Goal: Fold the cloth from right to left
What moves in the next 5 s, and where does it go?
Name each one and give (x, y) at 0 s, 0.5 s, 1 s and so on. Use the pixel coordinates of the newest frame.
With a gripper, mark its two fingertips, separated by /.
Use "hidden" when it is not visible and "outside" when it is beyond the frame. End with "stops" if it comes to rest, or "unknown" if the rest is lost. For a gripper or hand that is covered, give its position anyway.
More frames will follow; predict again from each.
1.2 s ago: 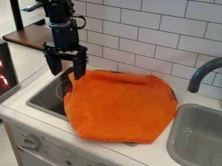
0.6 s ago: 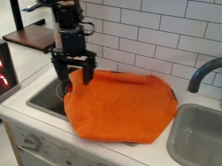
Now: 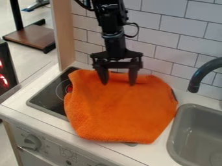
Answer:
orange cloth: (119, 105) (119, 105) (119, 105) (119, 105) (120, 105) (121, 105) (121, 105) (114, 103) (107, 104) (106, 105) (105, 106)
black robot gripper: (105, 85)/(132, 86) (136, 92)/(162, 93) (152, 96)/(176, 98) (161, 97)/(185, 98) (168, 98)/(179, 99) (172, 98)/(179, 98) (171, 86)/(176, 87) (144, 66)/(148, 66) (112, 72)/(116, 72) (101, 94)/(105, 94) (98, 100)/(102, 101)

